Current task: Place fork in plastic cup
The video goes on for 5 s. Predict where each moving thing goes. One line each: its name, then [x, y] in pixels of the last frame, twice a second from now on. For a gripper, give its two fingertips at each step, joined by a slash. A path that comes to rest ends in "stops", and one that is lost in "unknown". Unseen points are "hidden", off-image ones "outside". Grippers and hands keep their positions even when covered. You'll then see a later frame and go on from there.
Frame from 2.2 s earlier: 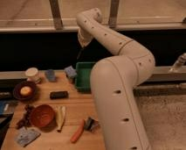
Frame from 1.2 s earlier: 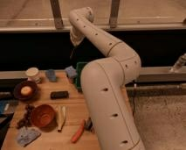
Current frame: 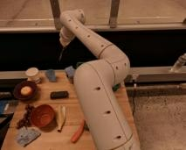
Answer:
black plastic fork: [62, 54] [57, 57] [53, 62] [50, 65] [50, 67] [50, 68] [50, 67] [51, 67] stops
robot's right gripper: [64, 46]/[65, 46] [59, 50]/[60, 49] [55, 54]/[56, 54] [53, 58]/[54, 57] [54, 60]/[54, 59] [53, 60]/[54, 60] [53, 60]/[54, 60] [54, 59]/[55, 59] [56, 59]/[57, 58] stops

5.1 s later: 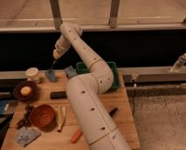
black plastic fork: [53, 66] [52, 67] [52, 68] [52, 69] [51, 71] [51, 72] [52, 70] stops
blue plastic cup: [51, 76] [51, 76] [51, 76] [50, 77] [49, 78] [48, 78] [48, 75] stops
robot's right gripper: [56, 59]/[57, 58] [56, 59]/[57, 58] [55, 61]/[56, 60] [54, 63]/[55, 62] [52, 66]/[53, 65] [53, 66]/[53, 66] [55, 62]/[56, 62] [55, 62]/[55, 62] [54, 63]/[56, 62] stops

